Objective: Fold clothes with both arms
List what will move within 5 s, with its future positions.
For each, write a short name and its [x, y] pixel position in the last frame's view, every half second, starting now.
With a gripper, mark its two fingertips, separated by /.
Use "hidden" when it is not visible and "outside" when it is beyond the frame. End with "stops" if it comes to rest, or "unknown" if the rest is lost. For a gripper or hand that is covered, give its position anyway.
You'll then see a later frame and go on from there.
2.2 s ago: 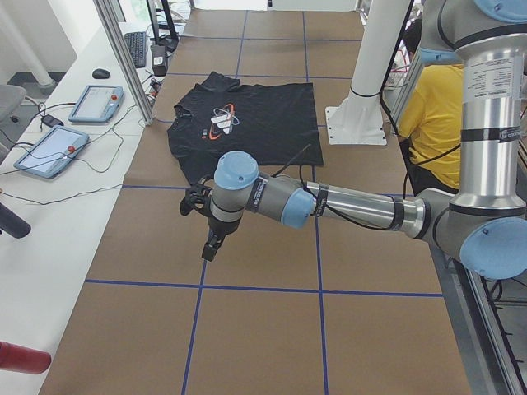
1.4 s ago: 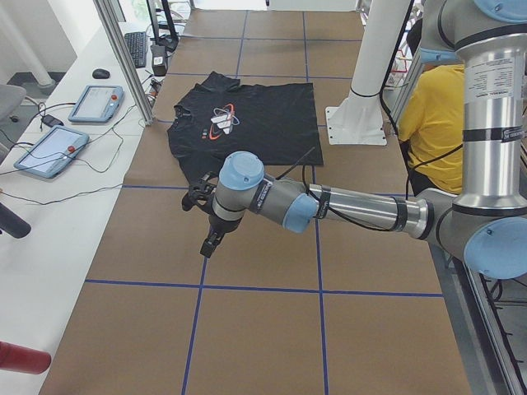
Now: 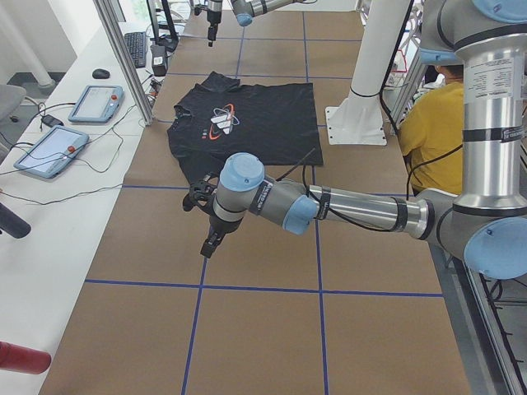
robot's left gripper: [208, 253]/[225, 228] [208, 253]/[225, 228] [208, 252]/[224, 228] [208, 250]/[224, 226] [208, 248]/[224, 224] [208, 247]/[225, 223] [208, 247]/[225, 223] [208, 245]/[225, 221] [207, 241]/[224, 218] [207, 241]/[224, 218] [203, 227]/[221, 206]
robot's right gripper: [212, 47]/[215, 42] [205, 57]/[211, 54] [205, 63]/[212, 59] [205, 69]/[211, 65] [209, 71]/[215, 68] [211, 73]/[215, 70] [213, 73]/[213, 72] [213, 73]/[213, 73] [216, 89]/[216, 89] [213, 96]/[213, 96] [208, 96]/[213, 94]

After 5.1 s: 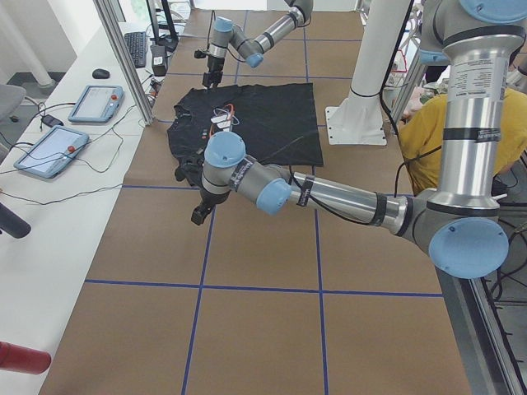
robot's left gripper: [201, 220]/[218, 199] [184, 192]/[198, 172] [171, 185]/[184, 169] [185, 183]/[192, 172] [188, 185]/[192, 179] [186, 186]/[191, 180] [189, 182]/[189, 182] [191, 169]/[191, 169] [195, 147]/[195, 147] [195, 128]/[195, 128] [197, 128]/[197, 125]
robot's right gripper: [208, 95]/[214, 93] [221, 80]/[228, 79] [233, 70]/[240, 70] stops

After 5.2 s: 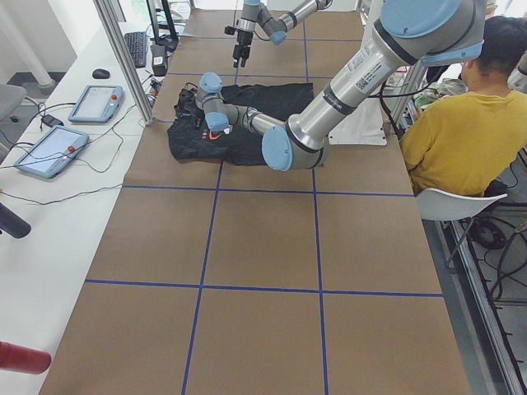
robot's left gripper: [197, 127]/[199, 119] [209, 126]/[214, 108] [225, 130]/[229, 110] [228, 134]/[231, 115] [229, 134]/[233, 115] [231, 132]/[234, 113] [232, 135]/[235, 116] [232, 139]/[235, 119] stops
robot's right gripper: [237, 68]/[243, 68] [239, 65]/[248, 66] [267, 70]/[276, 66] [289, 74]/[299, 70] [307, 82]/[316, 77] [311, 85]/[319, 80] [312, 86]/[319, 81] [310, 87]/[317, 82] [309, 87]/[316, 82] [311, 87]/[314, 84] [313, 86]/[313, 85]

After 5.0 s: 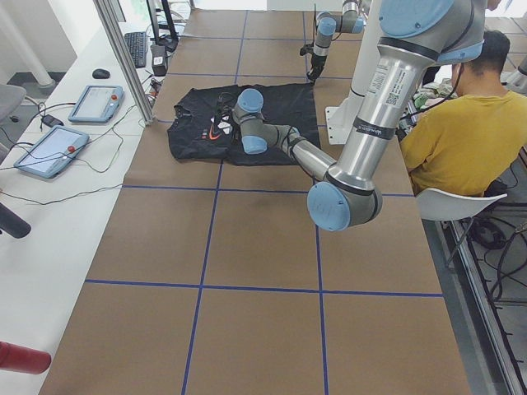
robot's left gripper: [233, 140]/[236, 121] [242, 138]/[244, 118] [279, 144]/[276, 123] [310, 157]/[304, 138] [315, 160]/[309, 142] [321, 164]/[315, 146] [320, 163]/[316, 149] [320, 166]/[316, 153] [319, 166]/[316, 156] [319, 164]/[316, 157] [318, 162]/[318, 161]
robot's right gripper: [313, 86]/[313, 85] [313, 83]/[314, 83] [312, 78]/[313, 78] [306, 74]/[307, 73] [303, 70]/[303, 70] stops

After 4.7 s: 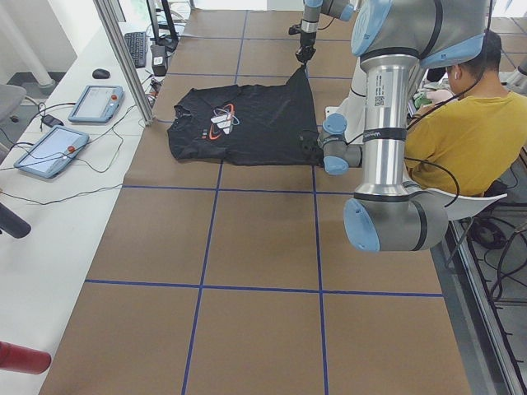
black printed T-shirt: [247, 123] [248, 123] [249, 123] [250, 123] [251, 123] [245, 124] [234, 125] [228, 125] [224, 125] stops
robot's left gripper: [319, 164]/[316, 157] [318, 161]/[318, 161] [320, 151]/[320, 151] [326, 140]/[326, 140] [324, 137]/[323, 137] [302, 136]/[302, 136] [264, 142]/[264, 142] [235, 150]/[235, 150] [206, 146]/[206, 146] [199, 145]/[199, 145] [193, 145]/[193, 144]
robot's right gripper: [304, 70]/[304, 70] [304, 70]/[304, 70] [304, 69]/[304, 69] [315, 69]/[316, 69] [324, 67]/[324, 67] [308, 62]/[308, 62] [275, 59]/[275, 59] [249, 62]/[250, 62] [233, 65]/[234, 64] [229, 63]/[230, 63] [226, 65]/[227, 65]

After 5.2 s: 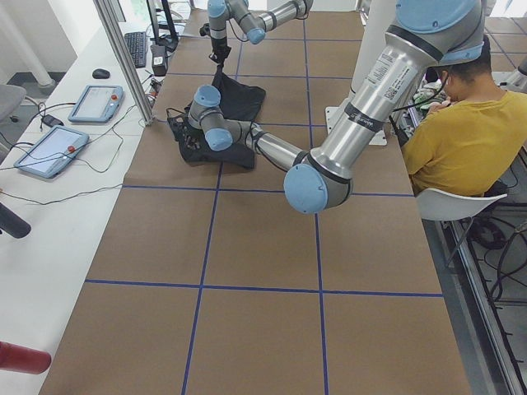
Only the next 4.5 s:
robot's left gripper: [188, 146]/[188, 146] [184, 151]/[184, 151] [184, 155]/[183, 155] [184, 160]/[183, 160] [184, 165]/[183, 162] [184, 159]/[182, 154] stops
robot's right gripper: [223, 67]/[223, 67] [217, 74]/[217, 73] [217, 75]/[217, 75] [214, 77]/[214, 77] [209, 81]/[212, 79] [213, 83]/[225, 78] [239, 81]/[251, 78] [249, 86]/[260, 84] [253, 90]/[263, 88] [257, 91]/[259, 91]

